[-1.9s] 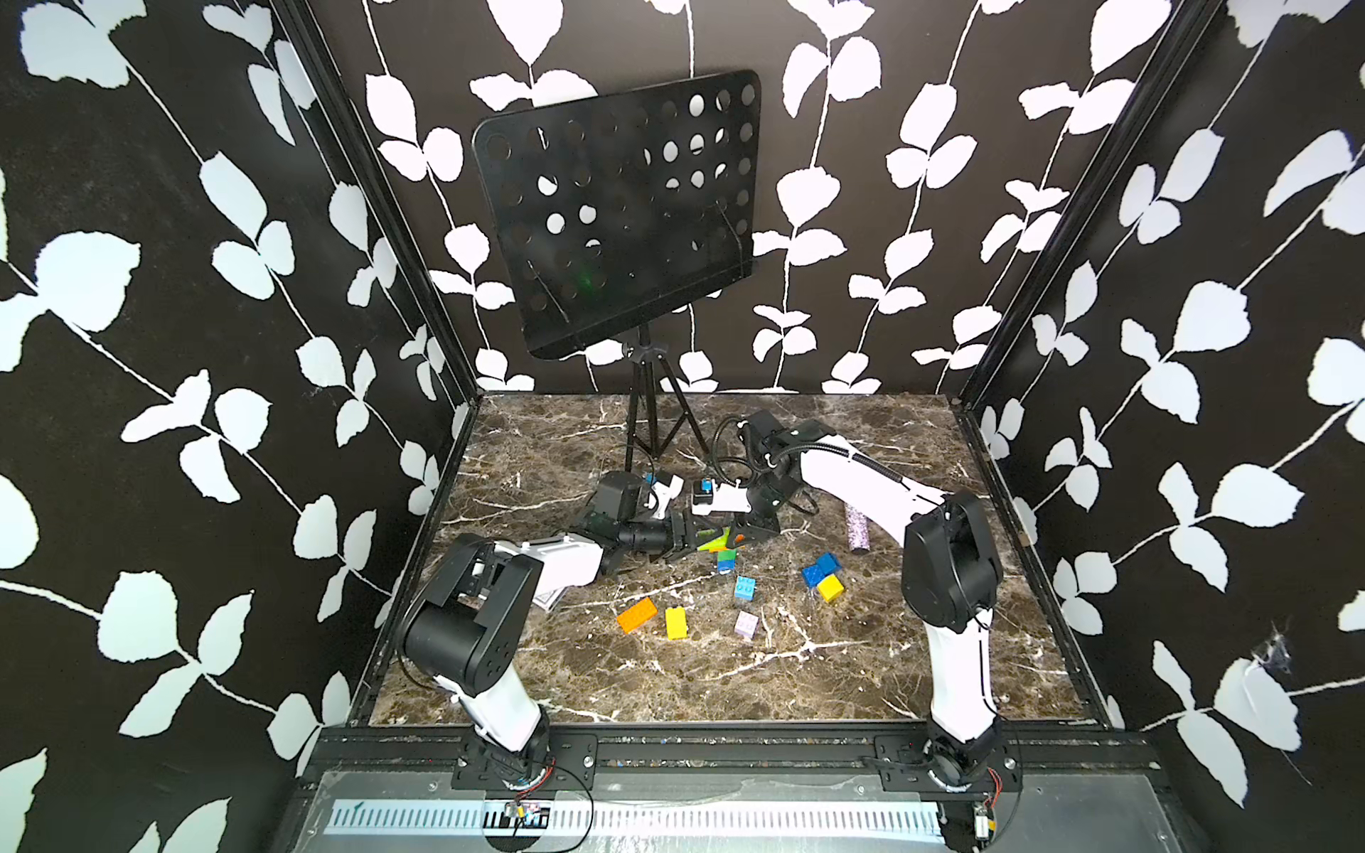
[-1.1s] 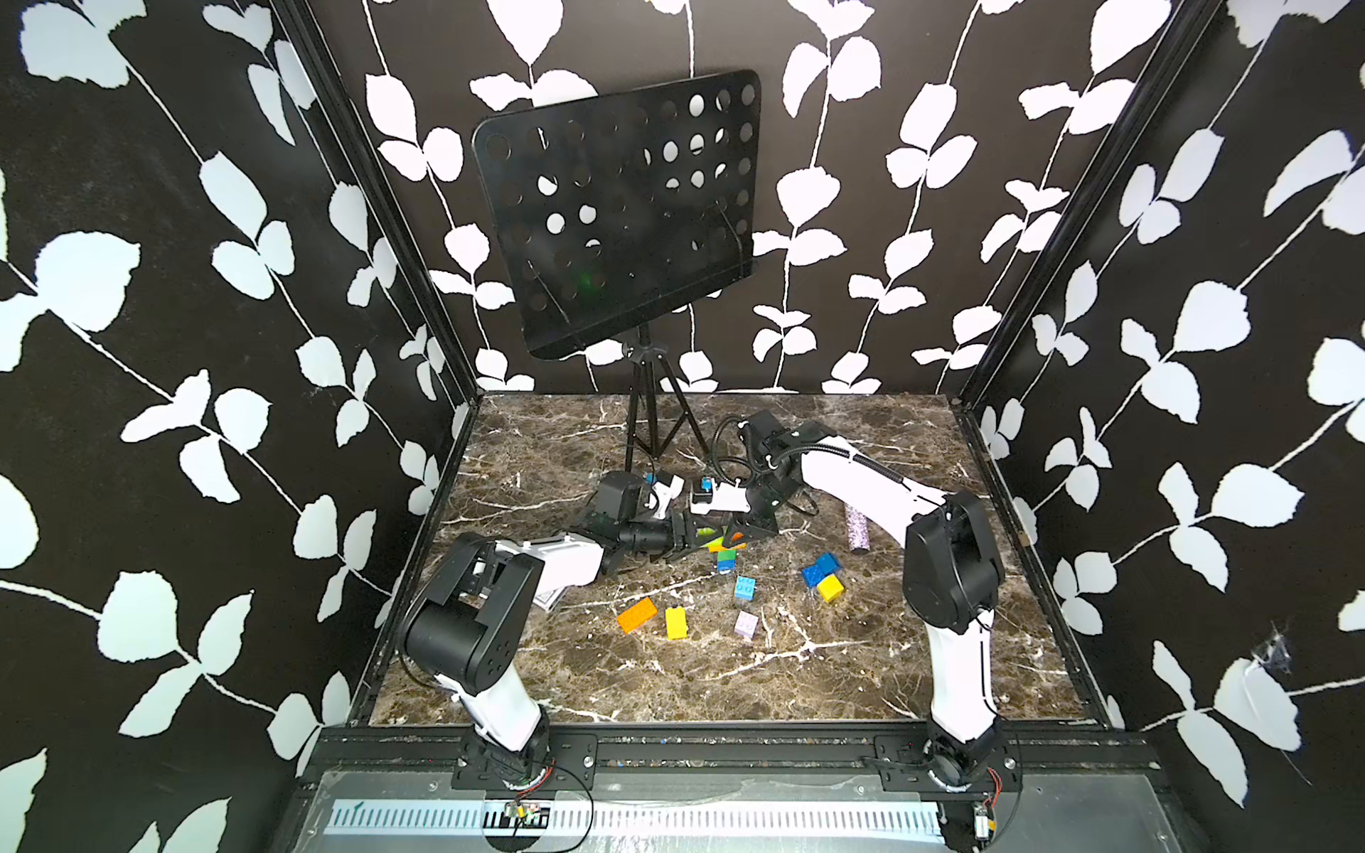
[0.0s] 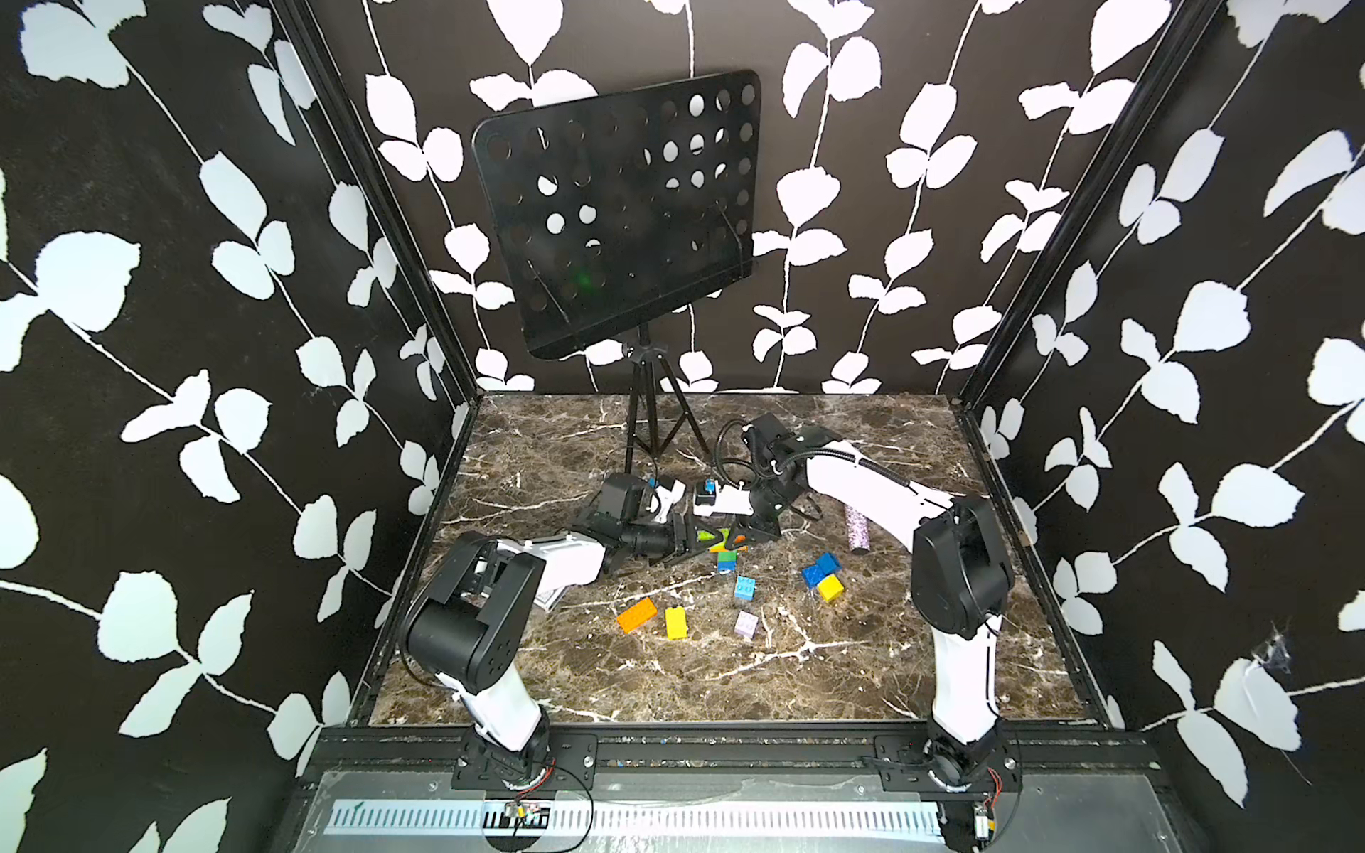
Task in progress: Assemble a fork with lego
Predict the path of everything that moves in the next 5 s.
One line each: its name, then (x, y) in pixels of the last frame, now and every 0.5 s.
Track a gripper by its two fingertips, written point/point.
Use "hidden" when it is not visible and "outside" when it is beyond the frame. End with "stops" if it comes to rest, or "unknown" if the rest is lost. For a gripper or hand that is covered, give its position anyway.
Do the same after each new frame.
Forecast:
robot's left gripper: (705, 547)/(721, 538) (707, 543)/(722, 534) (708, 542)/(722, 536) (708, 543)/(722, 537) (707, 543)/(722, 536) (704, 543)/(719, 536) (703, 543)/(717, 537) (702, 543)/(718, 538) (695, 543)/(719, 534) (659, 516)/(687, 506) (586, 589)/(618, 570)
robot's right gripper: (728, 546)/(727, 534) (729, 547)/(728, 534) (732, 533)/(733, 515) (726, 529)/(730, 516) (724, 531)/(729, 520) (721, 528)/(725, 517) (719, 529)/(723, 518) (719, 529)/(724, 517) (718, 511)/(726, 496) (732, 512)/(741, 493) (678, 581)/(674, 550)

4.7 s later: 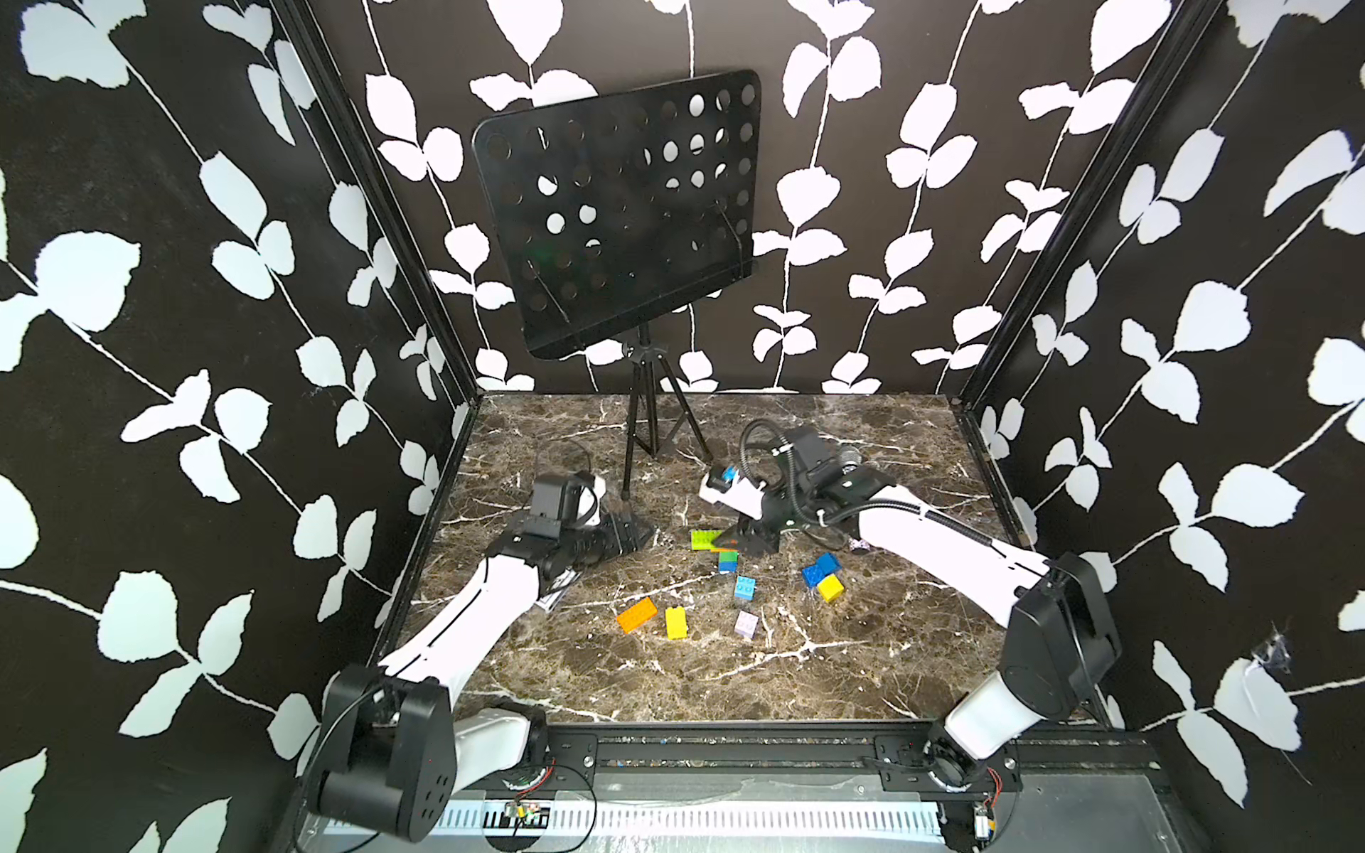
orange lego brick: (638, 614) (637, 614) (635, 615) (633, 616) (635, 599) (669, 533) (750, 516) (748, 529) stops
robot's left gripper: (621, 544)/(652, 531) (571, 595)/(600, 572) (564, 597)/(590, 572) (569, 593)/(593, 569) (567, 591)/(592, 567) (597, 548)/(622, 531) (666, 526)/(701, 518) (682, 528)/(718, 521) (690, 531)/(724, 524) (692, 539)/(726, 533) (693, 540)/(728, 535)
robot's right gripper: (714, 543)/(719, 518) (664, 604)/(653, 573) (647, 621)/(633, 594) (647, 623)/(639, 602) (644, 619)/(640, 607) (685, 536)/(683, 522) (764, 526)/(764, 513) (757, 539)/(756, 527) stops

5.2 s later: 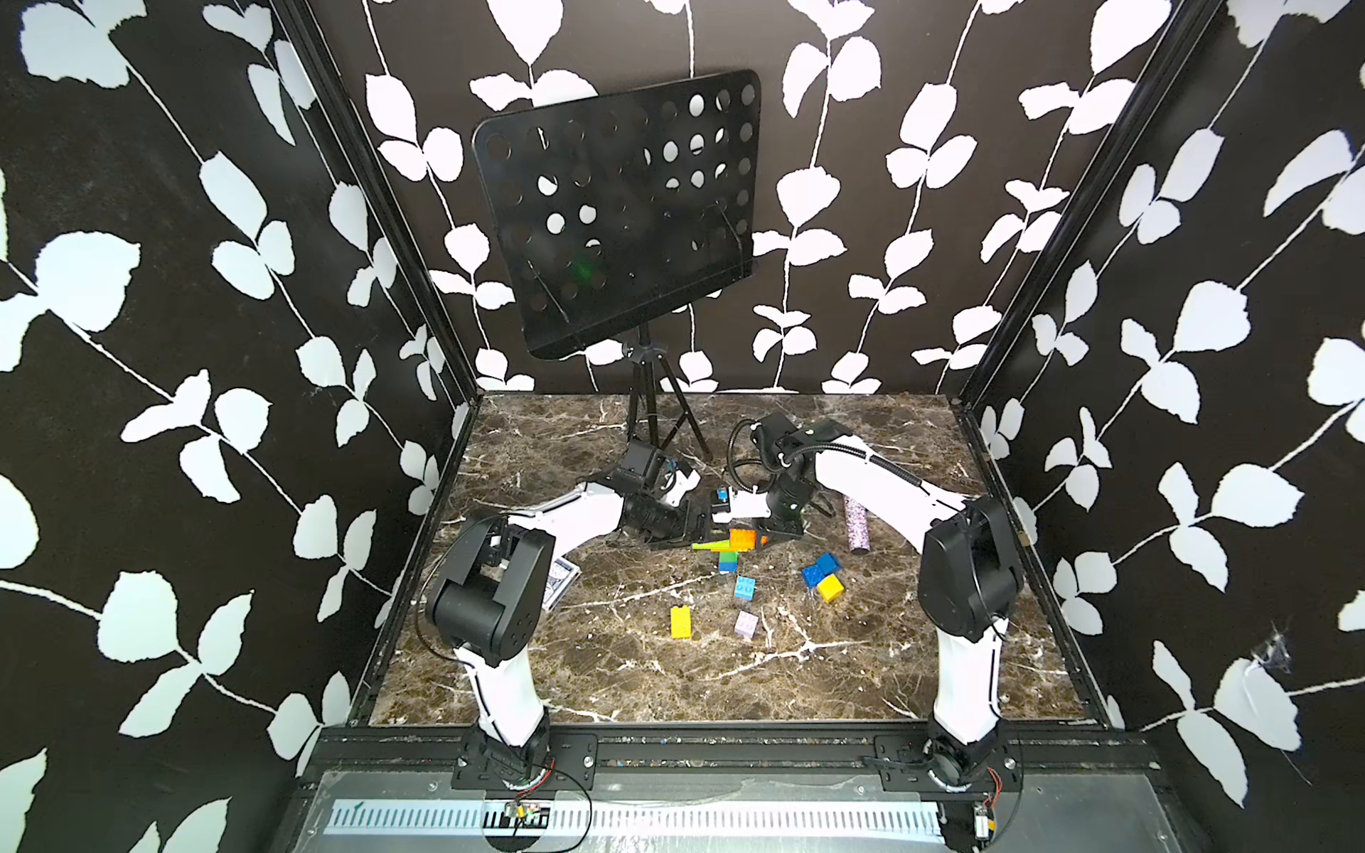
robot's right gripper: (757, 547)/(756, 536) (759, 545)/(757, 534) (758, 547)/(756, 534) (756, 550)/(754, 531) (740, 529)/(741, 519) (743, 547)/(743, 547) (744, 556)/(744, 556) (738, 537)/(738, 537) (742, 540)/(742, 540) (741, 517)/(741, 517) (747, 520)/(749, 514)

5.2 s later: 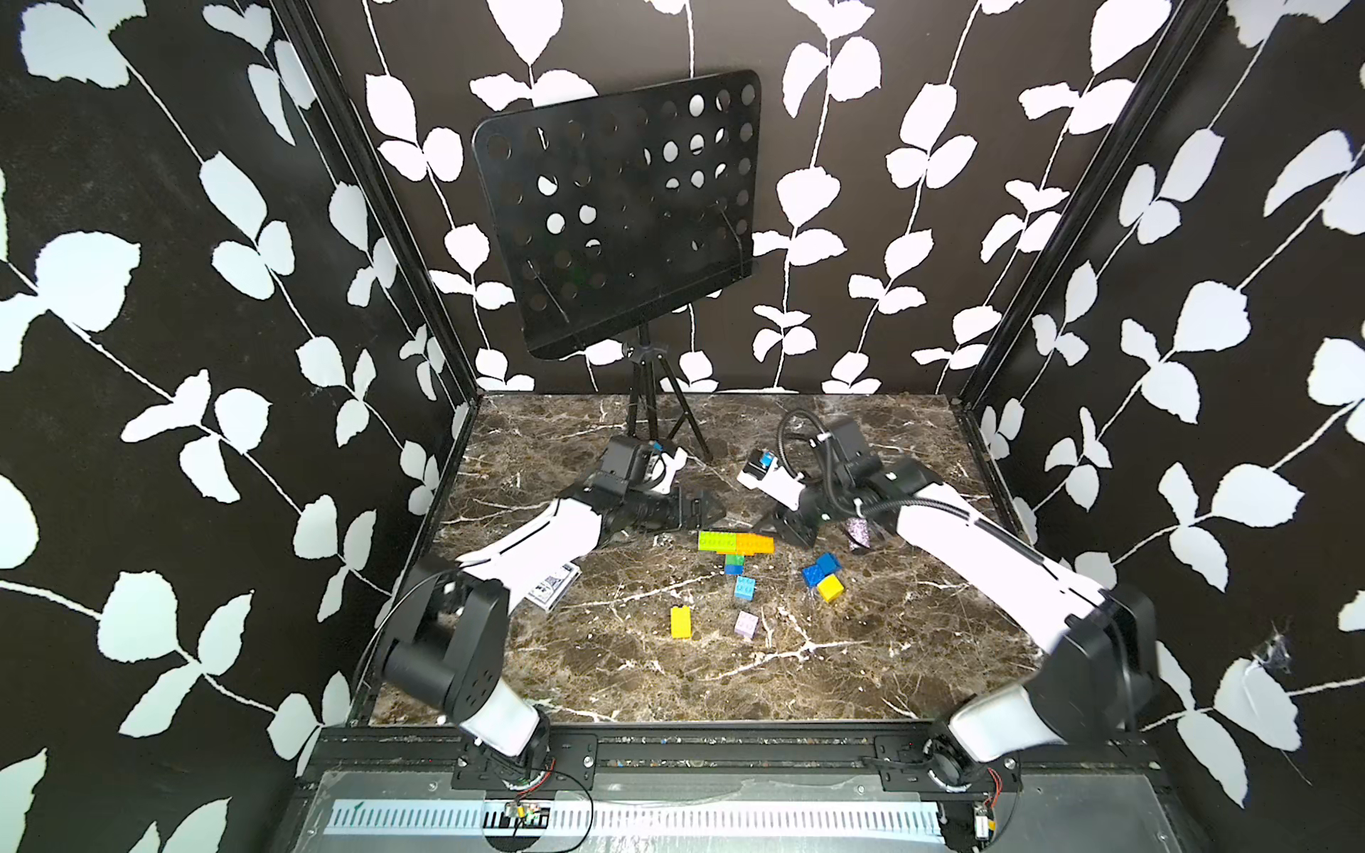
robot's left gripper: (686, 518)/(722, 511) (653, 561)/(689, 552) (645, 576)/(682, 566) (640, 584)/(677, 572) (637, 602)/(670, 588) (632, 611)/(663, 596) (634, 617)/(659, 602) (639, 623)/(663, 609) (628, 621)/(647, 610) (618, 629)/(639, 616) (616, 625)/(637, 612)
robot's right gripper: (753, 531)/(759, 517) (764, 626)/(773, 605) (752, 631)/(765, 608) (746, 637)/(759, 612) (735, 642)/(747, 616) (715, 637)/(728, 614) (700, 638)/(714, 617) (728, 640)/(743, 620) (704, 626)/(724, 610) (668, 626)/(694, 615) (683, 631)/(699, 624)

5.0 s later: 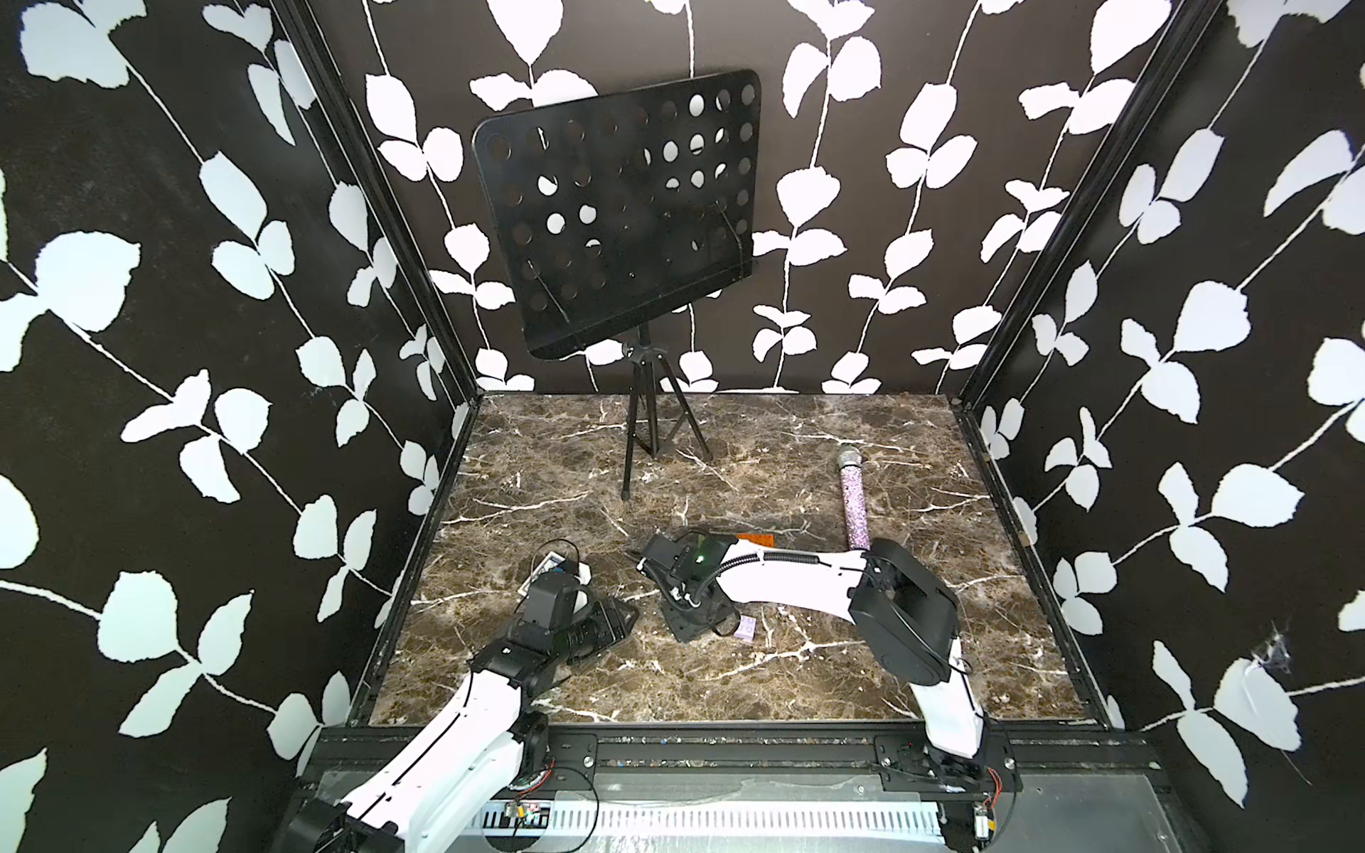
long yellow lego brick: hidden (691, 614) (694, 596) (695, 586) (696, 585) (699, 582) (703, 581) (707, 580) (719, 569) (732, 525) (740, 518)
robot's left gripper: (616, 625)/(637, 612) (625, 626)/(649, 611) (663, 587)/(678, 576) (683, 591)/(699, 582) (694, 585)/(705, 581) (694, 588)/(708, 583) (698, 589)/(708, 585) (702, 589)/(712, 586) (707, 575)/(717, 576) (721, 518)/(730, 528) (740, 503)/(743, 519)
robot's right gripper: (683, 631)/(699, 624) (691, 627)/(703, 618) (692, 610)/(700, 597) (689, 604)/(696, 590) (692, 602)/(699, 589) (697, 598)/(705, 585) (701, 598)/(709, 585) (701, 602)/(712, 585) (729, 594)/(740, 573) (791, 546)/(811, 532) (796, 546)/(816, 536)

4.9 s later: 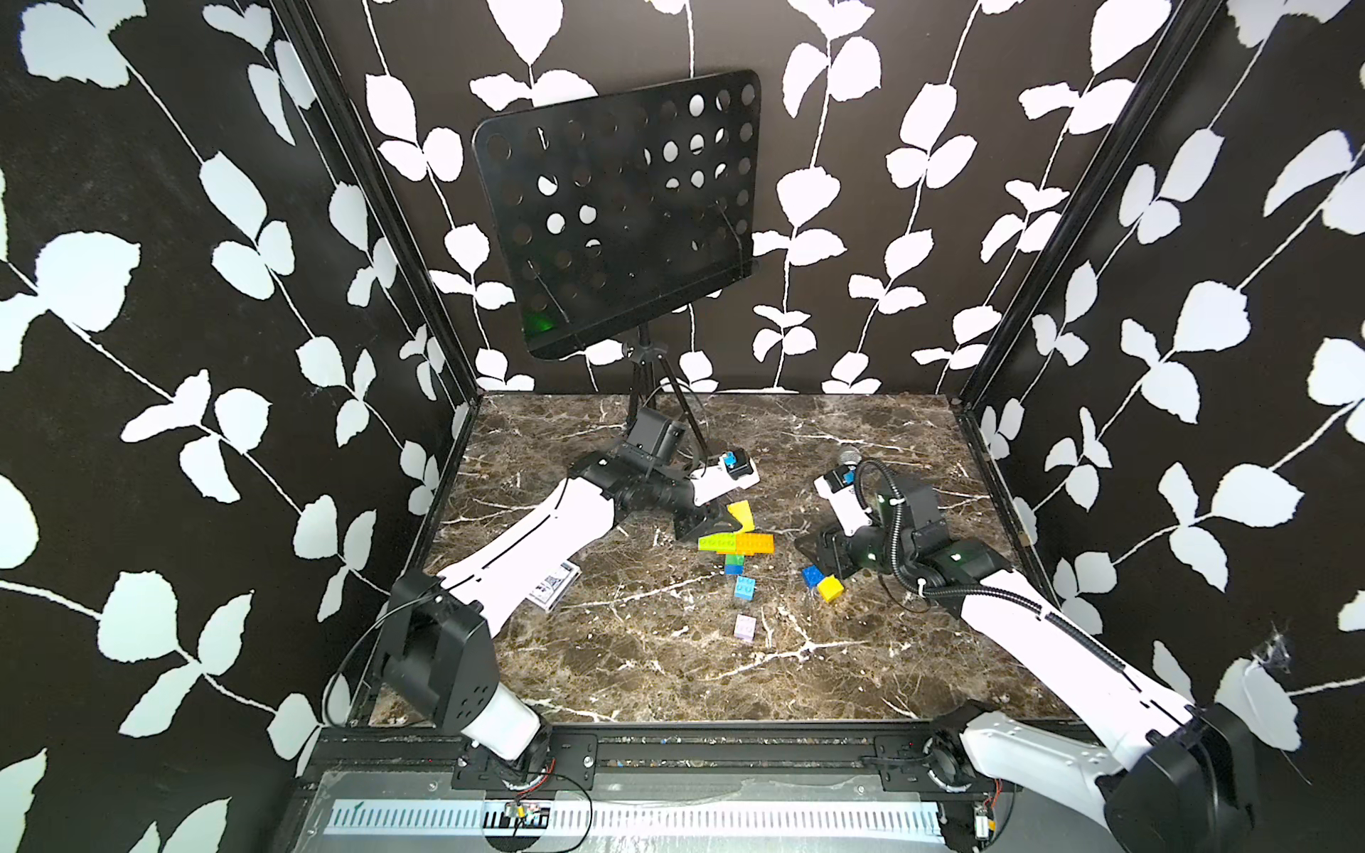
robot's right gripper: (797, 542)/(817, 532) (793, 546)/(813, 539) (784, 543)/(801, 538) (772, 531)/(788, 526) (758, 521)/(774, 516) (746, 514)/(761, 509) (742, 524)/(757, 517) stops

